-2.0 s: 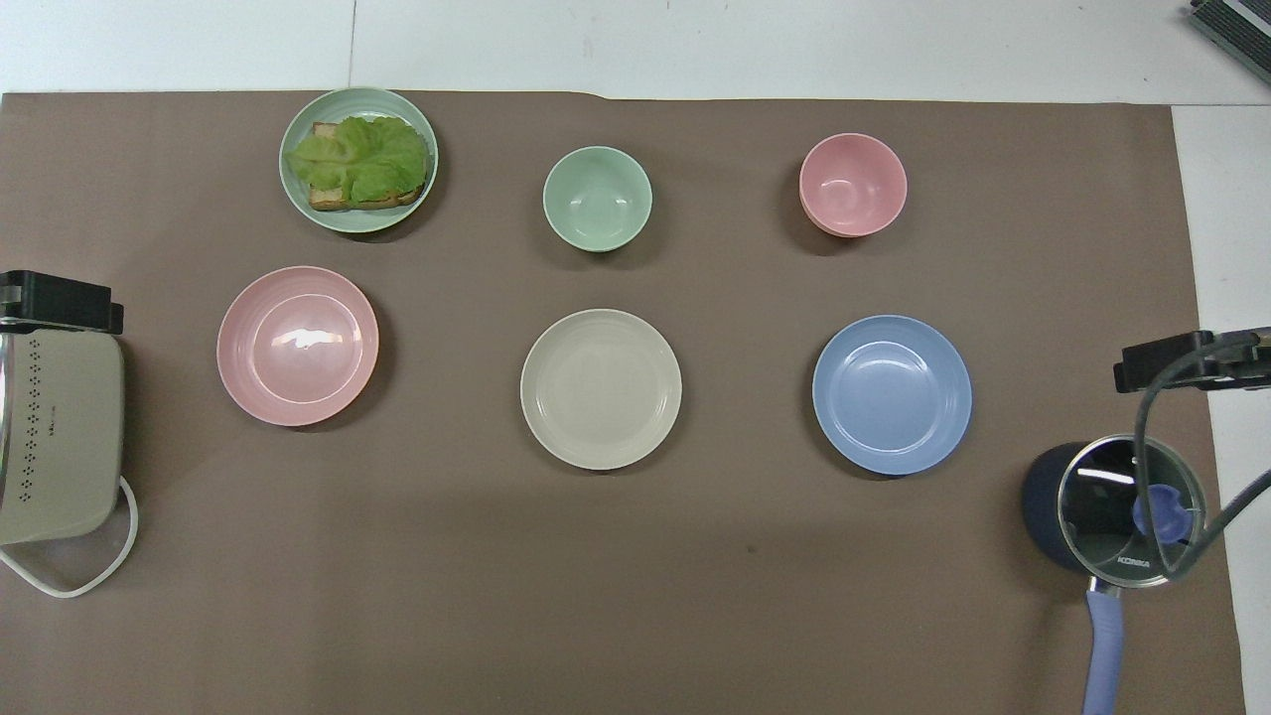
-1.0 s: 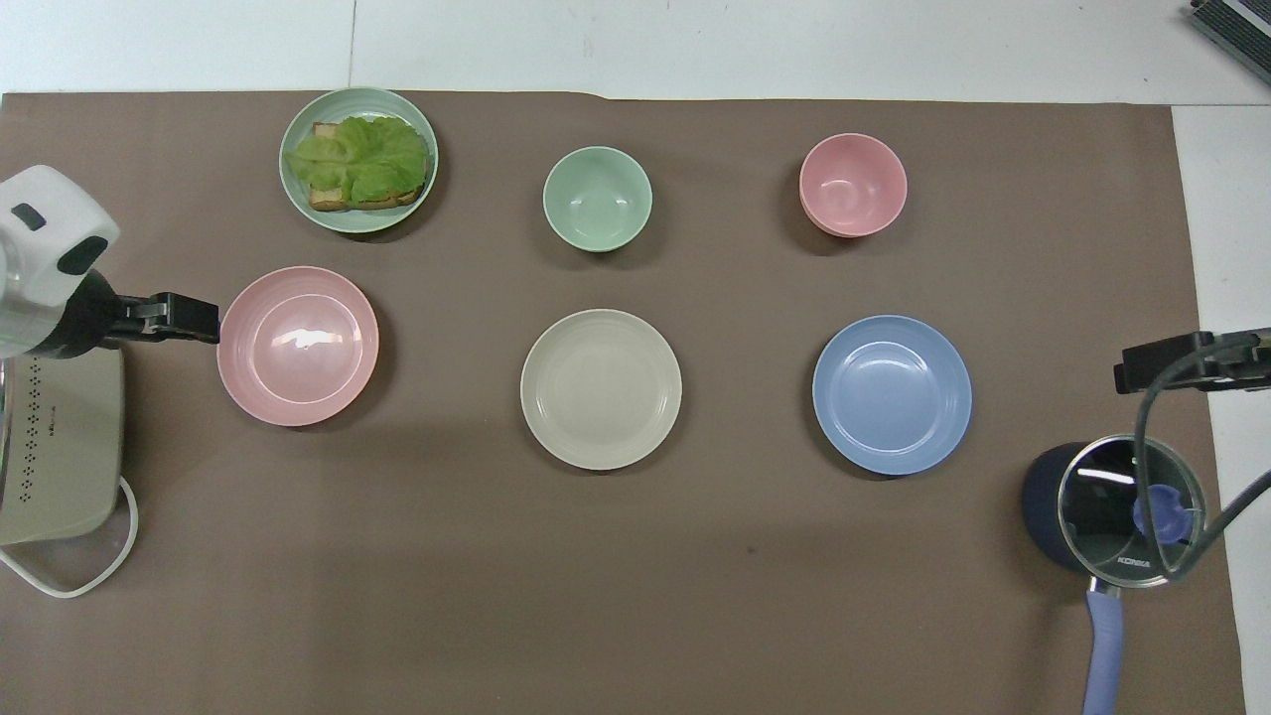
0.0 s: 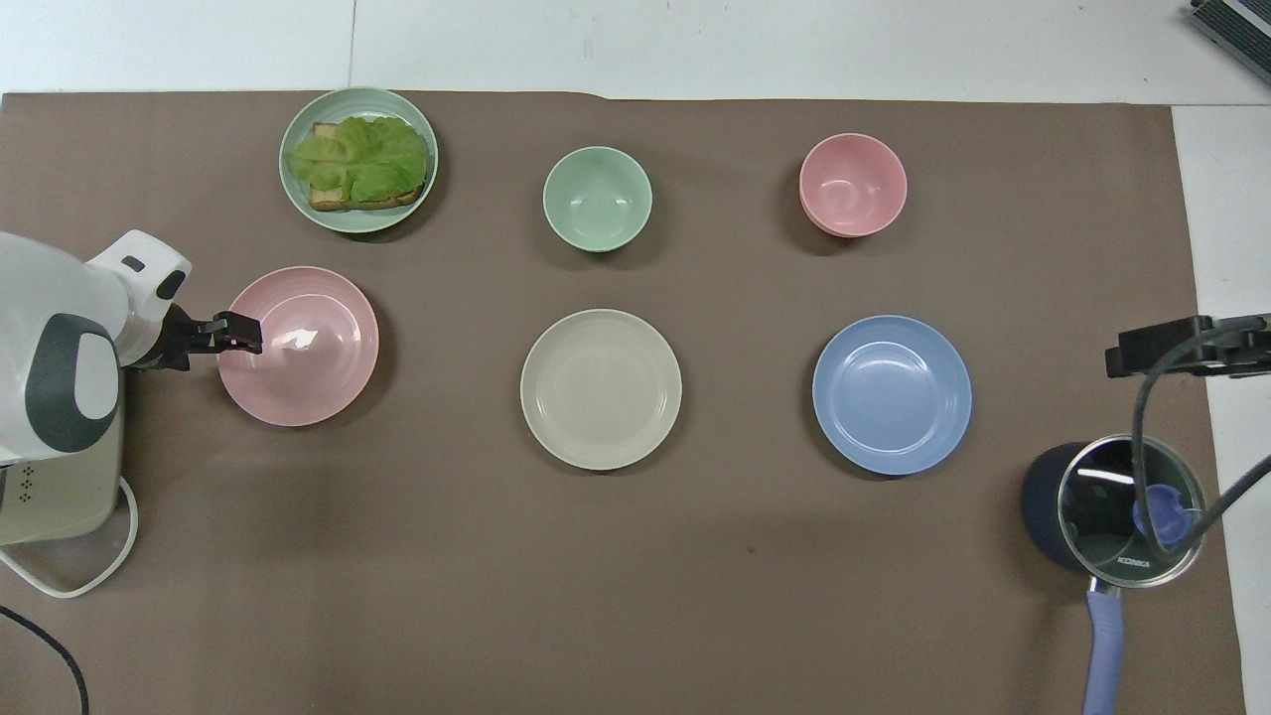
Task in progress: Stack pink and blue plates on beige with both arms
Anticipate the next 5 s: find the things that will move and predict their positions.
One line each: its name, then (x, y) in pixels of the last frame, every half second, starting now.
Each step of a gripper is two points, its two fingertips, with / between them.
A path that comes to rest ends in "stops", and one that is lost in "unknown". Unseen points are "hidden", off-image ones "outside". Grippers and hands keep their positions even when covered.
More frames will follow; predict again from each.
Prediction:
pink plate: (298, 346) (302, 347) (311, 343) (359, 318) (548, 317) (626, 341) (607, 350) (599, 371) (600, 385) stops
robot's left gripper: (253, 342)/(184, 359) (229, 355)/(220, 357) (216, 360)/(214, 361) (262, 343)/(260, 344) (466, 337)/(464, 338) (542, 357)/(539, 358) (515, 364)/(513, 365) (522, 373)/(502, 380) (512, 359)/(444, 379) (282, 316)/(192, 330) (85, 301)/outside
robot's right gripper: (1230, 363)/(1117, 363) (1228, 364)/(1115, 364) (1228, 364)/(1115, 364) (1227, 364)/(1114, 364) (1227, 365)/(1114, 364) (1223, 368)/(1111, 367) (1131, 357)/(1035, 358) (1055, 363)/(975, 373) (1024, 373)/(955, 387) (1005, 398)/(941, 411) (976, 406)/(945, 411)

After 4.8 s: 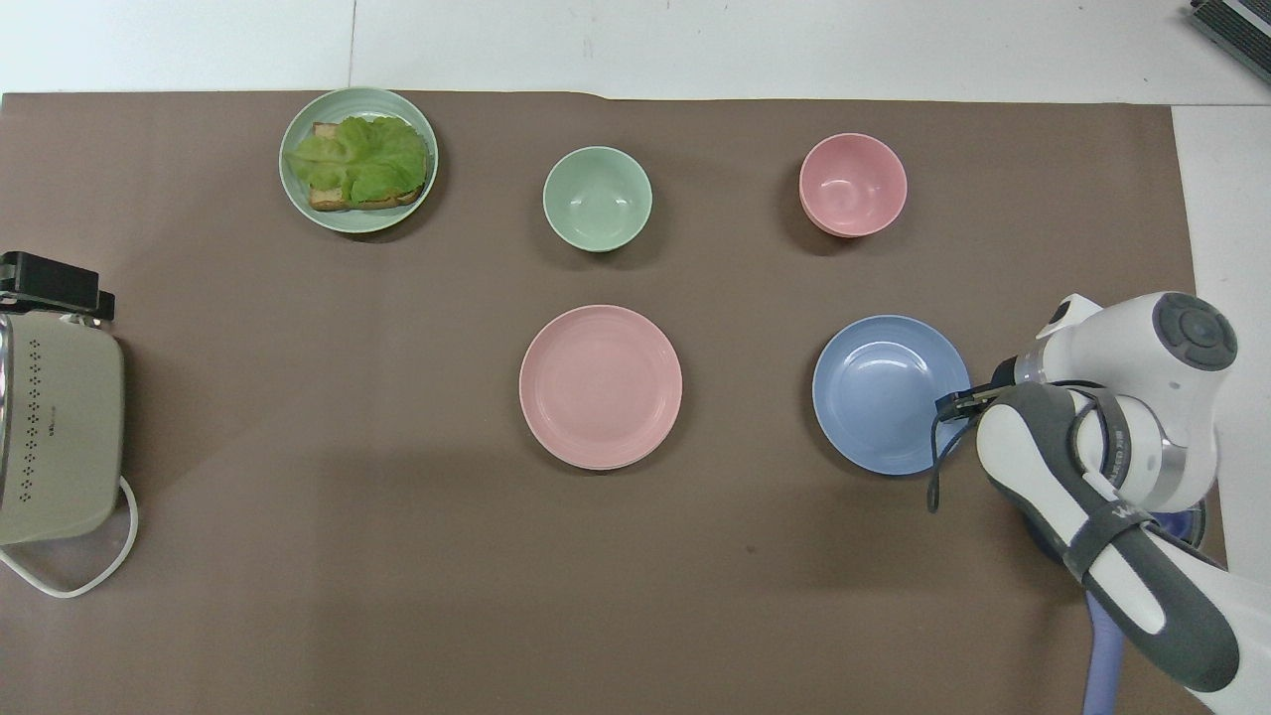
blue plate: (892, 393) (895, 394) (901, 392) (831, 371) (691, 350) (614, 360) (596, 378) stops
robot's right gripper: (989, 404)/(940, 413) (967, 400)/(958, 402) (980, 379)/(976, 379) (924, 363)/(919, 364) (757, 353)/(752, 353) (693, 374)/(689, 373) (669, 391)/(664, 390) (676, 389)/(671, 389) (706, 382)/(657, 376) (842, 318)/(765, 313) (965, 321)/(876, 313)

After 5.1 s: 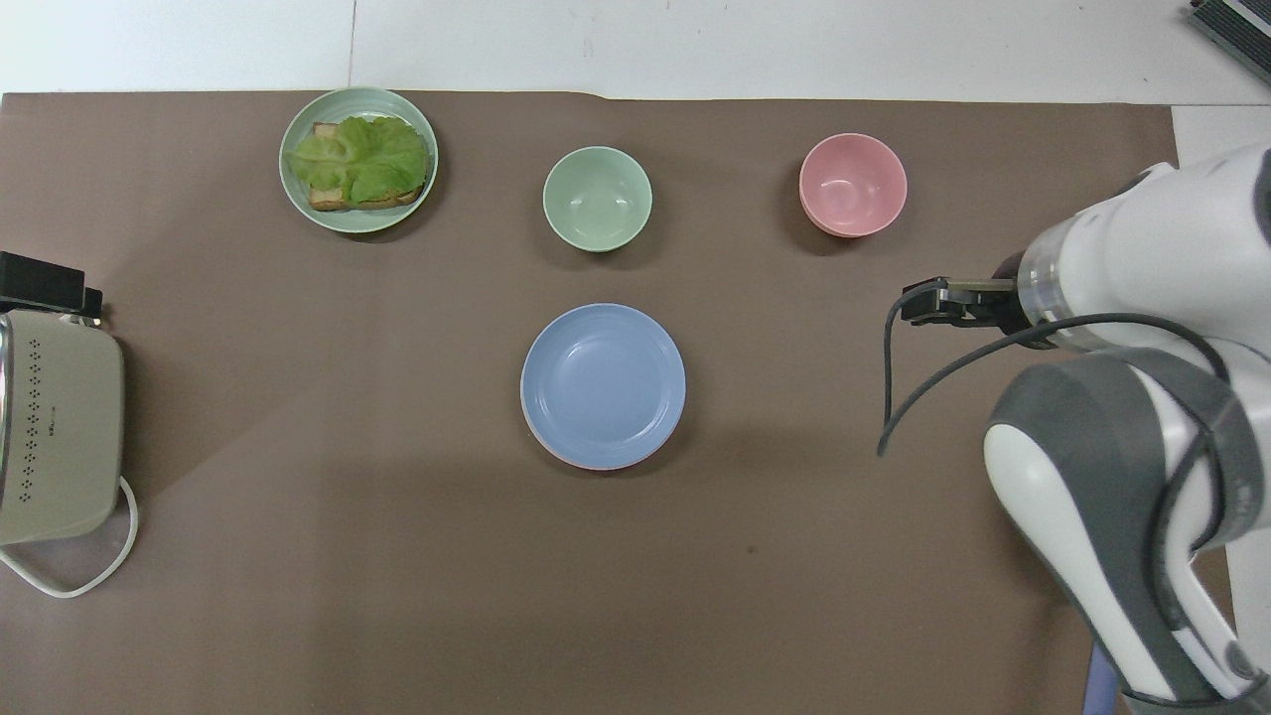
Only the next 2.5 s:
robot's right gripper: (1009, 323)/(914, 315) (1125, 338)/(1014, 329) (1229, 353)/(1111, 342) (1219, 358)/(1104, 355) (1239, 357)/(1121, 358) (1242, 370)/(1124, 370)

